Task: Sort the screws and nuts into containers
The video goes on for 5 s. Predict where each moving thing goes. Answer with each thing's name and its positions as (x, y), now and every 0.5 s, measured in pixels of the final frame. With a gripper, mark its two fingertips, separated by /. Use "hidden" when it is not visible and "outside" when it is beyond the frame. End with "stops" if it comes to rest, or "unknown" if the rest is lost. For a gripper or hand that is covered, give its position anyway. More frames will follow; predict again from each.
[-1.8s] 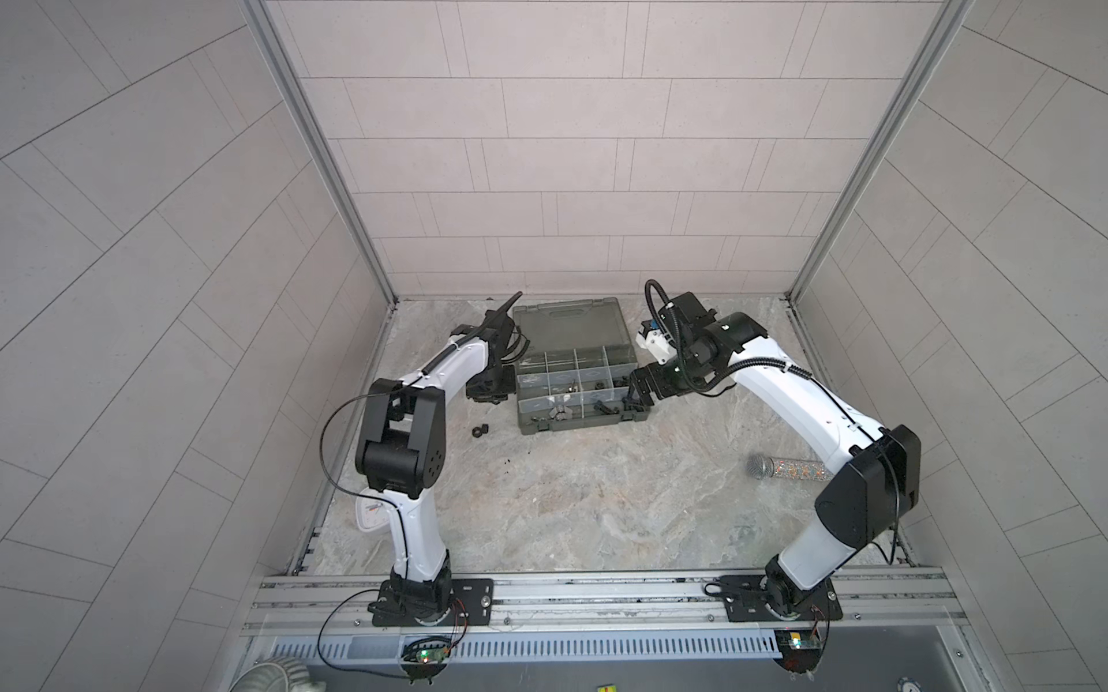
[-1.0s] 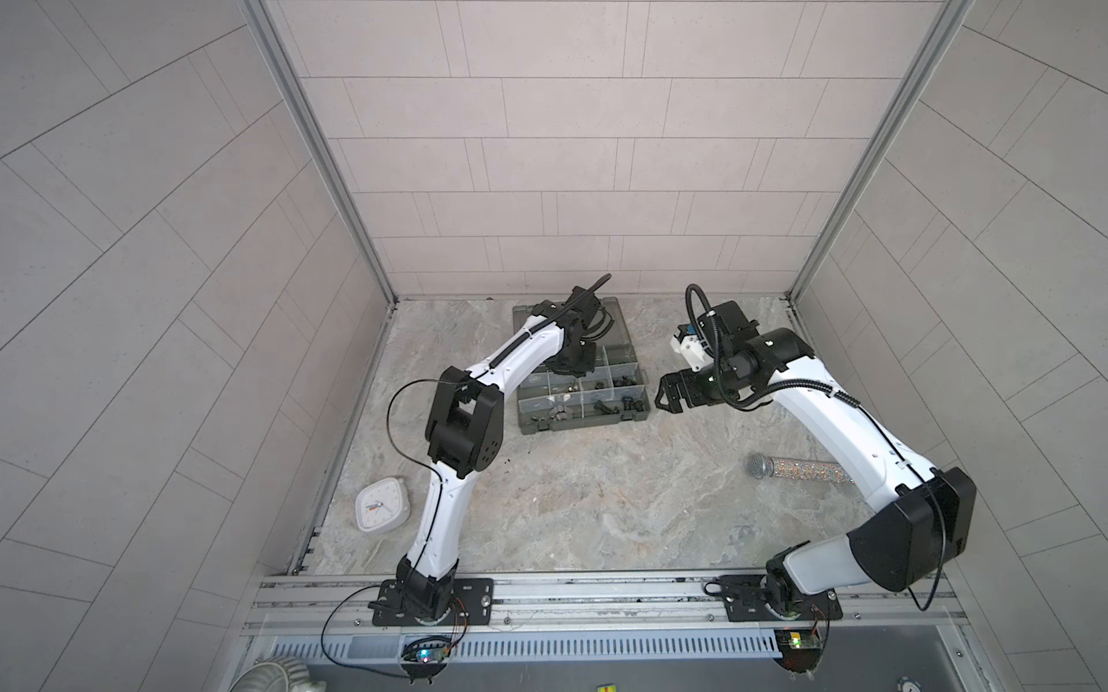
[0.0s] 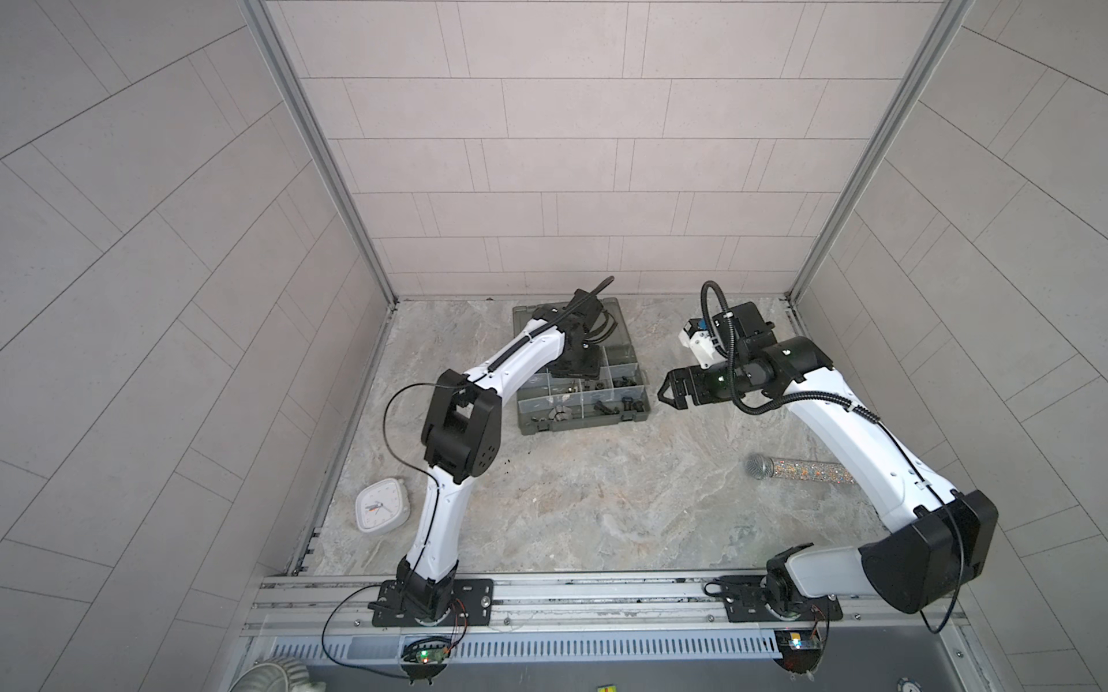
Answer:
left gripper: (580, 379)/(592, 379) (505, 415)/(518, 413) (475, 429)/(489, 427) (476, 429)/(490, 427) (477, 429)/(489, 427) (478, 429)/(488, 427) (478, 429)/(488, 427) (482, 421)/(492, 420) (508, 399)/(519, 398) (559, 375)/(570, 375) (584, 376)/(596, 376)
right gripper: (658, 398)/(667, 407) (622, 389)/(629, 399) (608, 391)/(615, 400) (608, 395)/(615, 404) (609, 394)/(616, 403) (609, 394)/(616, 403) (611, 397)/(618, 406) (616, 398)/(623, 407) (628, 397)/(636, 406) (646, 398)/(655, 407) (659, 402)/(668, 411)

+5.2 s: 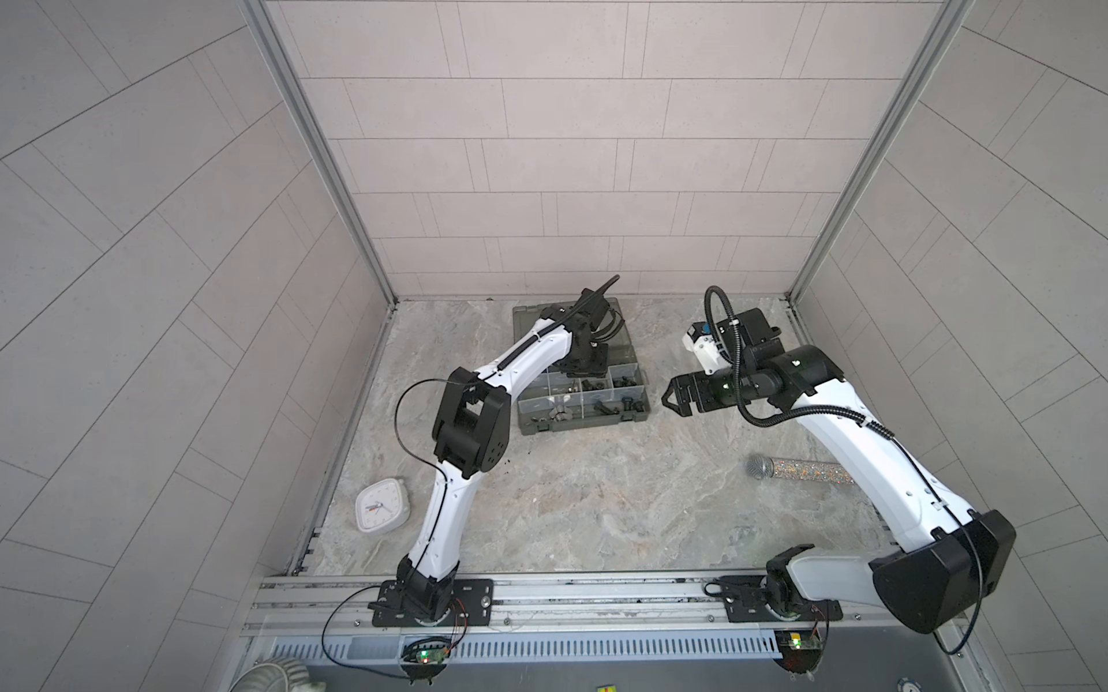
small black nut: hidden (474, 432) (474, 432) (474, 432) (474, 432) (474, 432) (474, 432) (474, 432) hidden hidden (596, 381)
left gripper: (583, 377)/(597, 377) (538, 381)/(552, 379) (460, 431)/(474, 427) (461, 435)/(475, 431) (464, 437)/(478, 434) (465, 436)/(479, 433) (467, 436)/(479, 432) (475, 426)/(486, 423) (513, 384)/(524, 383) (572, 371)/(583, 371) (590, 377)/(601, 377)
right gripper: (661, 403)/(672, 412) (651, 403)/(660, 412) (590, 401)/(599, 410) (588, 402)/(596, 410) (591, 403)/(599, 412) (593, 402)/(602, 410) (594, 401)/(602, 410) (599, 401)/(608, 410) (625, 398)/(634, 407) (650, 397)/(658, 406) (658, 399)/(667, 408)

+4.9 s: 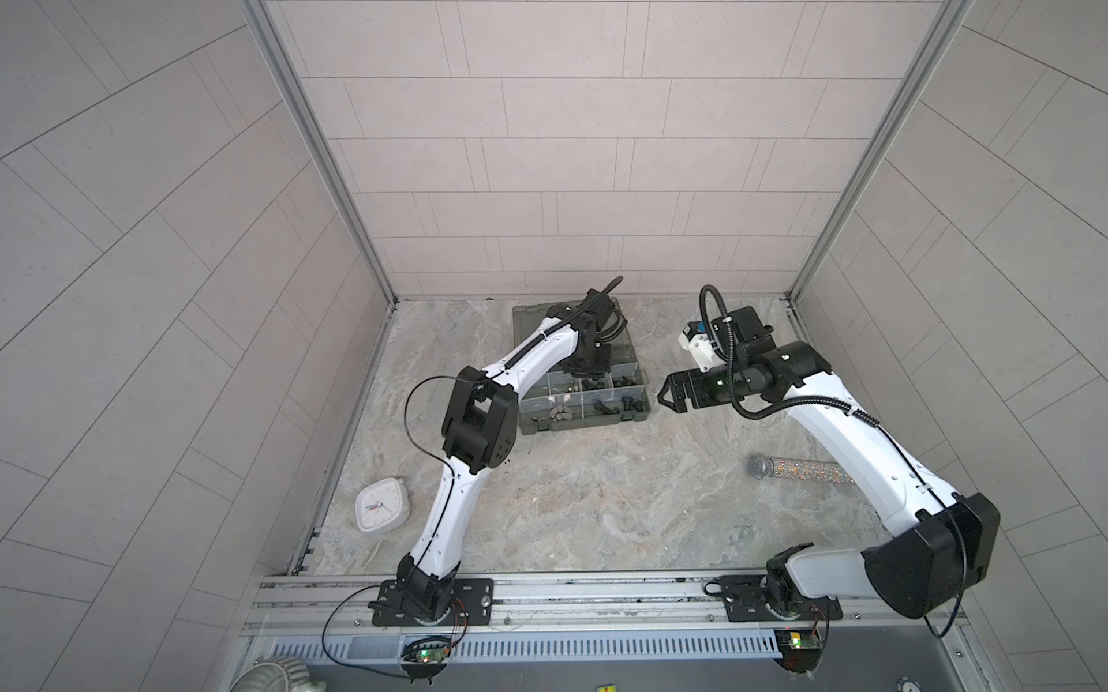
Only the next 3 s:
left gripper: (590, 379)/(601, 379) (589, 370)/(602, 370) (486, 384)/(501, 381) (463, 407)/(479, 405) (470, 405)/(484, 403) stops
right gripper: (658, 400)/(667, 408) (659, 398)/(668, 407) (696, 385)/(700, 402) (724, 398)/(726, 415) (720, 403)/(721, 420) (712, 400)/(714, 418) (710, 398)/(712, 415)

